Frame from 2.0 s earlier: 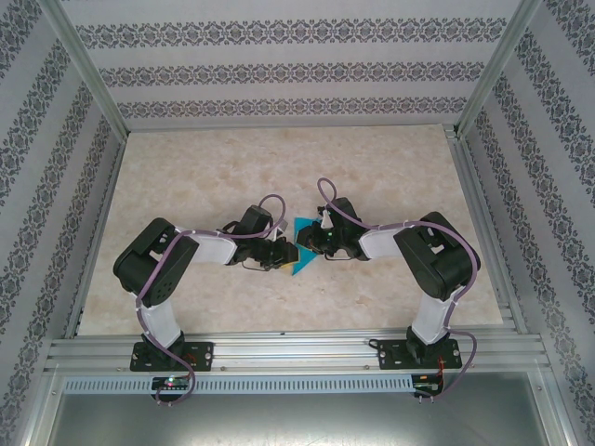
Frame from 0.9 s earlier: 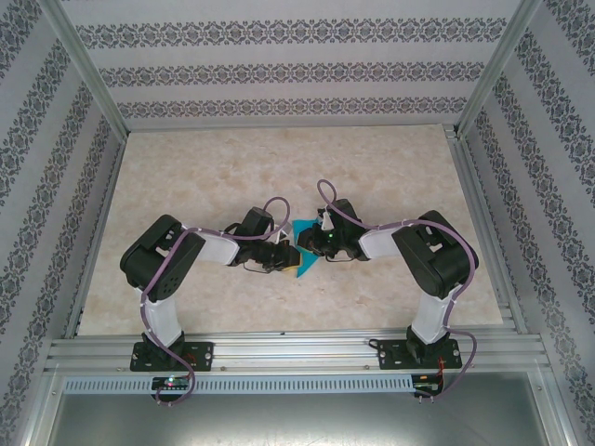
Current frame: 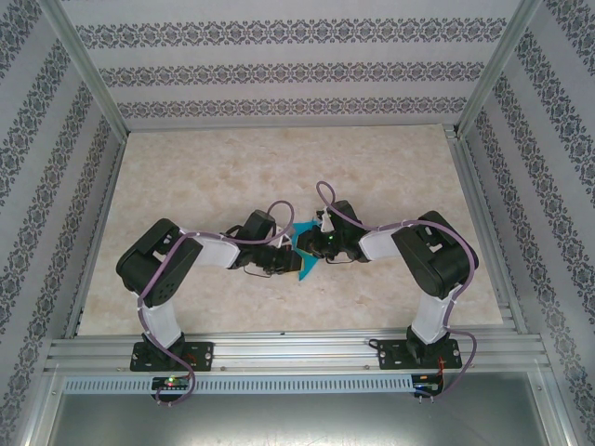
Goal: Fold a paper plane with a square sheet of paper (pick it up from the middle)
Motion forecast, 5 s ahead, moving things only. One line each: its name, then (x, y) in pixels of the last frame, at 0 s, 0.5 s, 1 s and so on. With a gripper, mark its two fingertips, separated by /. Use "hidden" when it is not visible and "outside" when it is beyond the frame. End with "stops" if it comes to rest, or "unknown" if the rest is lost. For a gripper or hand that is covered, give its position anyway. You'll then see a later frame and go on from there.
folded turquoise paper: (308, 244) (305, 247) (302, 251) (301, 252) (301, 252) (301, 254) (300, 253) (298, 253) stops
robot's left gripper: (302, 269)/(304, 269) (279, 270)/(284, 268) (280, 259)/(287, 256) (287, 272)/(292, 270) (290, 270)/(291, 270) (288, 274)/(289, 274) (288, 274)/(289, 274) (284, 273)/(284, 273) stops
robot's right gripper: (297, 246)/(299, 248) (296, 249)/(299, 250) (292, 251)/(295, 253) (291, 251)/(294, 253) (291, 251)/(294, 254) (296, 241)/(301, 245) (292, 245)/(295, 247) (300, 244)/(303, 245) (308, 260)/(309, 261) stops

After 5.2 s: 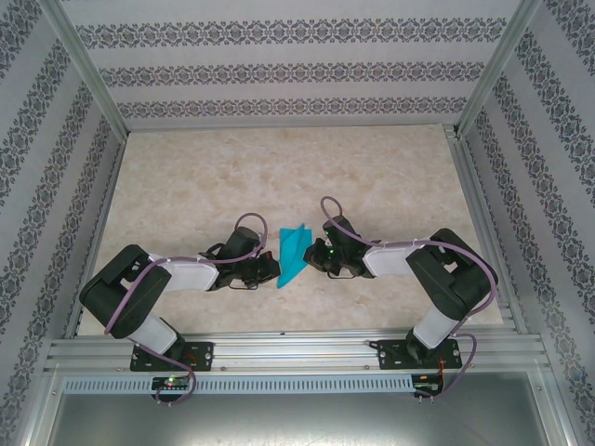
robot's left gripper: (280, 273)/(280, 272) (280, 272)/(280, 272) (280, 272)/(280, 272) (280, 273)/(280, 272) (278, 274)/(281, 273) (279, 276)/(281, 276) (280, 281)/(281, 280) (279, 285)/(281, 285) (276, 274)/(279, 272) (289, 276)/(292, 274) (290, 279)/(293, 277)
robot's right gripper: (305, 259)/(306, 260) (301, 254)/(303, 255) (285, 250)/(286, 250) stops

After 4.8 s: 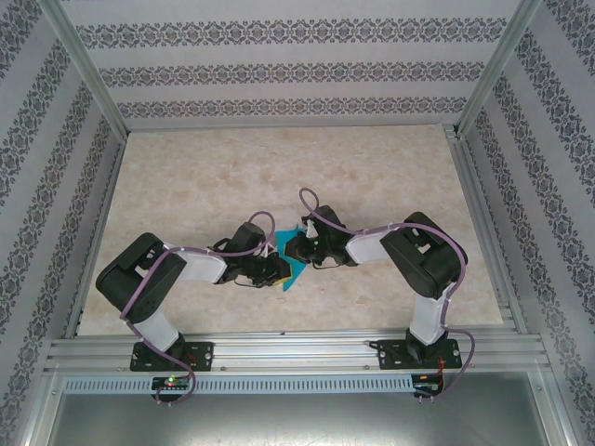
robot's left gripper: (290, 279)/(293, 277) (292, 285)/(295, 283) (291, 295)/(295, 294) (268, 279)/(270, 278) (278, 269)/(281, 267) (284, 276)/(285, 275) stops
robot's right gripper: (286, 253)/(286, 254) (286, 253)/(287, 254) (286, 253)/(287, 254) (287, 254)/(288, 255) (287, 255)/(288, 256) (286, 255)/(288, 256) (299, 243)/(301, 244) (286, 252)/(286, 252) (298, 243)/(299, 243) (313, 224)/(314, 225) (289, 253)/(290, 253)

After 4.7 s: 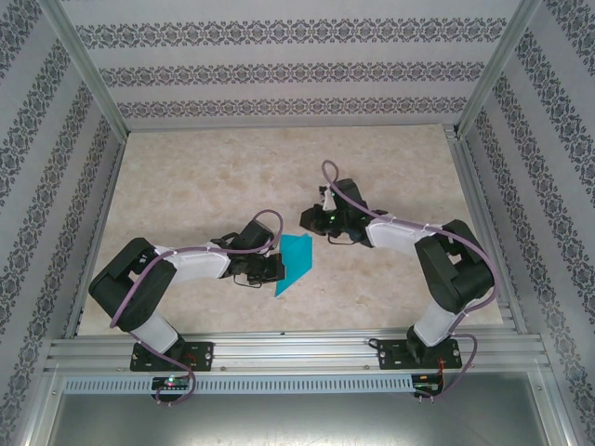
robot's left gripper: (282, 278)/(282, 278) (281, 278)/(282, 278) (281, 278)/(282, 278) (281, 278)/(281, 278) (279, 278)/(280, 278) (281, 269)/(285, 268) (286, 274)/(290, 271) (282, 286)/(286, 284) (283, 283)/(287, 281) (286, 293)/(290, 291) (278, 308)/(282, 307)
robot's right gripper: (300, 223)/(301, 223) (293, 254)/(293, 254) (316, 231)/(317, 231) (290, 242)/(291, 243) (291, 251)/(291, 252) stops

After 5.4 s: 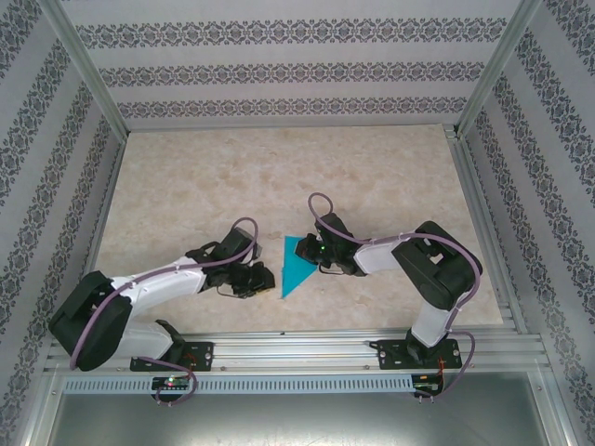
robot's left gripper: (269, 289)/(274, 287) (291, 278)/(294, 276) (288, 282)/(291, 281) (289, 282)/(291, 281) (288, 283)/(290, 282) (288, 283)/(290, 282) (284, 290)/(287, 289) (271, 303)/(276, 301) (285, 284)/(290, 283) stops
robot's right gripper: (298, 250)/(299, 251) (300, 249)/(301, 249) (296, 249)/(296, 249) (296, 254)/(296, 254) (312, 238)/(313, 238) (296, 249)/(297, 250) (298, 253)/(298, 253) (297, 253)/(298, 253) (297, 253)/(298, 253) (306, 245)/(307, 245) (318, 233)/(321, 234)

